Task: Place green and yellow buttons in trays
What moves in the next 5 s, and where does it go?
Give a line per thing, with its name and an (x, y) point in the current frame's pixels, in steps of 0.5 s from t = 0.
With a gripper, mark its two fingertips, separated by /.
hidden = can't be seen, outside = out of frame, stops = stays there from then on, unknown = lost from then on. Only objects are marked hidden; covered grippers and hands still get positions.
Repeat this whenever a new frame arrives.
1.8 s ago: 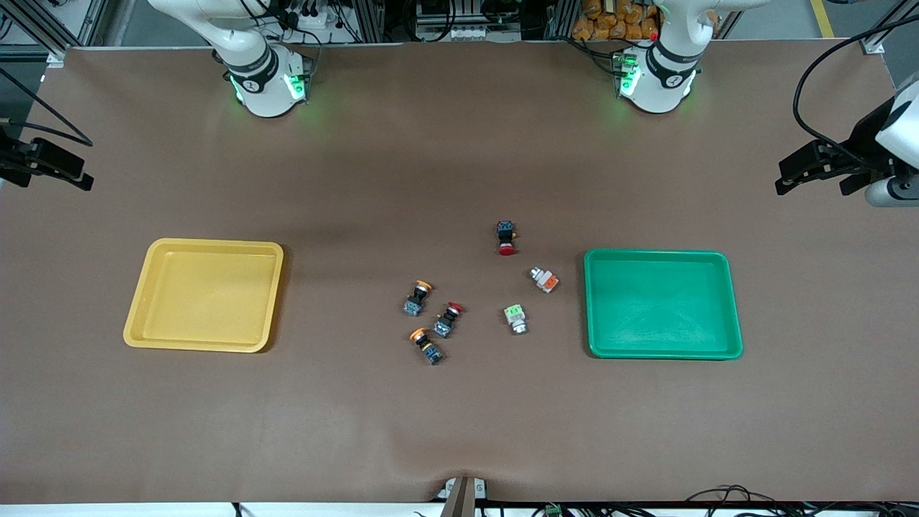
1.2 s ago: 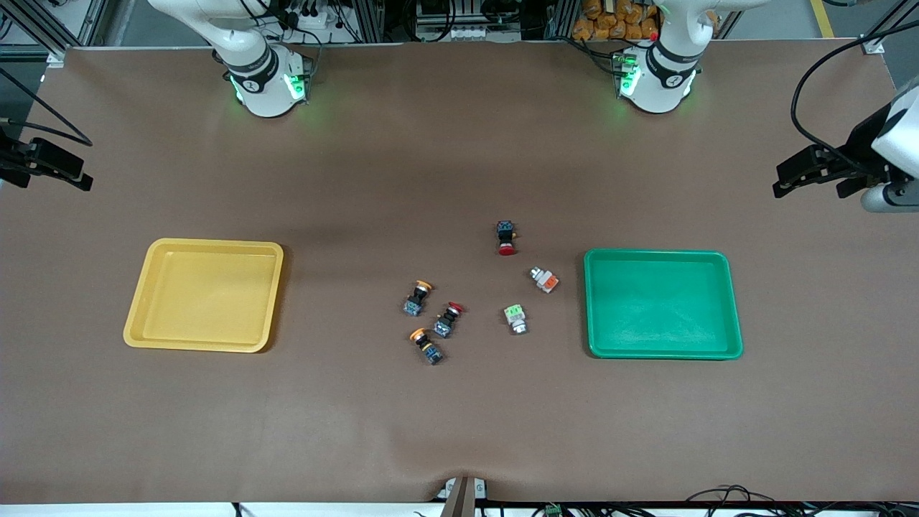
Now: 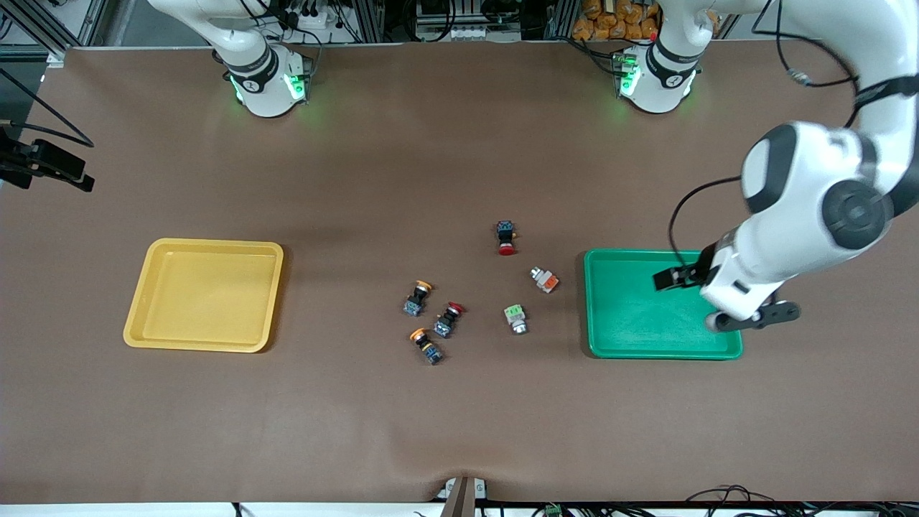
robot's left gripper: (661, 288)/(707, 280) (591, 321)/(632, 310) (546, 336)/(585, 327) (507, 333)/(544, 325) (497, 332)/(533, 323) (500, 328)/(519, 324) (517, 330)/(533, 326) (578, 330)/(594, 325) (606, 327)/(623, 321) (604, 329)/(634, 319) (597, 323)/(633, 307)
robot's right gripper: (32, 184)/(90, 186) (33, 184)/(91, 186) (35, 185)/(92, 187) (36, 185)/(93, 188) (36, 185)/(93, 188) (36, 186)/(93, 188) (38, 187)/(95, 189) (41, 189)/(98, 191) (81, 213)/(136, 212) (155, 252)/(202, 251) (255, 277)/(298, 281)

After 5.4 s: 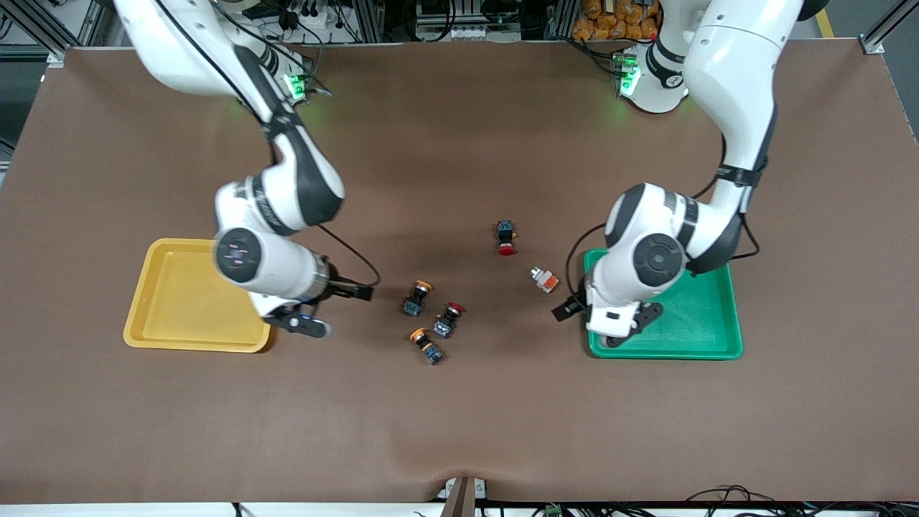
white button with orange block: (544, 280) (544, 280) hidden hidden (553, 281) (593, 288) (667, 294) (670, 300) stops
black button with yellow cap: (416, 297) (416, 297) (416, 297) (416, 298) (390, 306) (299, 304) (227, 289) hidden hidden hidden (224, 302)
robot's left gripper: (563, 312)/(595, 289) (538, 298)/(566, 272) (529, 292)/(556, 267) (532, 290)/(556, 267) (545, 292)/(556, 281) (585, 300)/(599, 289) (662, 306)/(679, 299) (677, 311)/(694, 307) (663, 313)/(685, 310) (678, 317)/(719, 309) (699, 317)/(744, 307)
robot's right gripper: (325, 284)/(364, 293) (376, 286)/(408, 302) (400, 281)/(432, 296) (413, 283)/(429, 290) (396, 291)/(410, 297) (295, 281)/(311, 286) (218, 267)/(234, 272) (196, 276)/(226, 282) (236, 320)/(277, 317) (323, 350)/(363, 343) (393, 371)/(430, 361)

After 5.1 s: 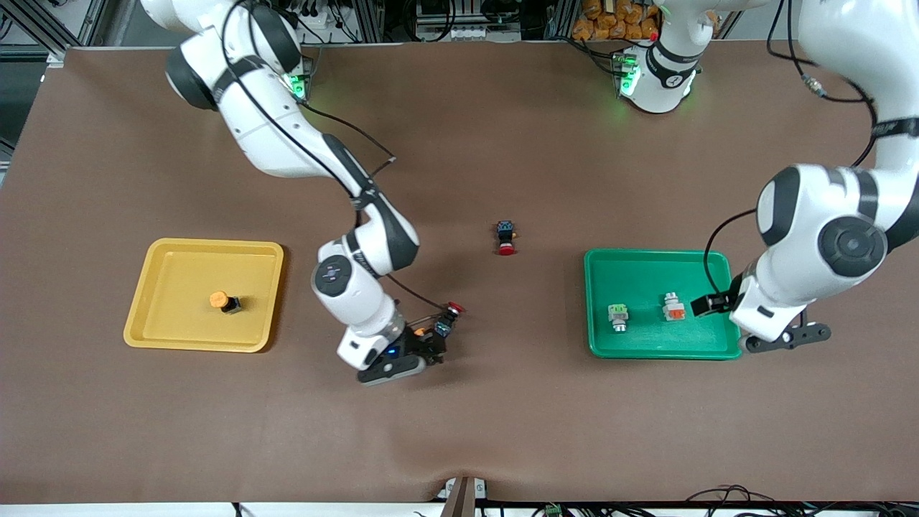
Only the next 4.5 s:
black button with yellow cap: (427, 346) hidden hidden hidden hidden (299, 321) (207, 296) (197, 289) stops
robot's left gripper: (701, 313)/(746, 304) (705, 250)/(759, 242) (734, 179)/(794, 176) (740, 163)/(799, 162) (757, 175)/(814, 173) stops
robot's right gripper: (401, 371)/(439, 360) (424, 363)/(460, 351) (425, 361)/(459, 350) (430, 354)/(443, 349) (389, 362)/(403, 358) (296, 333)/(310, 330) (200, 300)/(211, 297) (154, 296)/(179, 286) (67, 288)/(114, 268) (53, 203)/(108, 194)

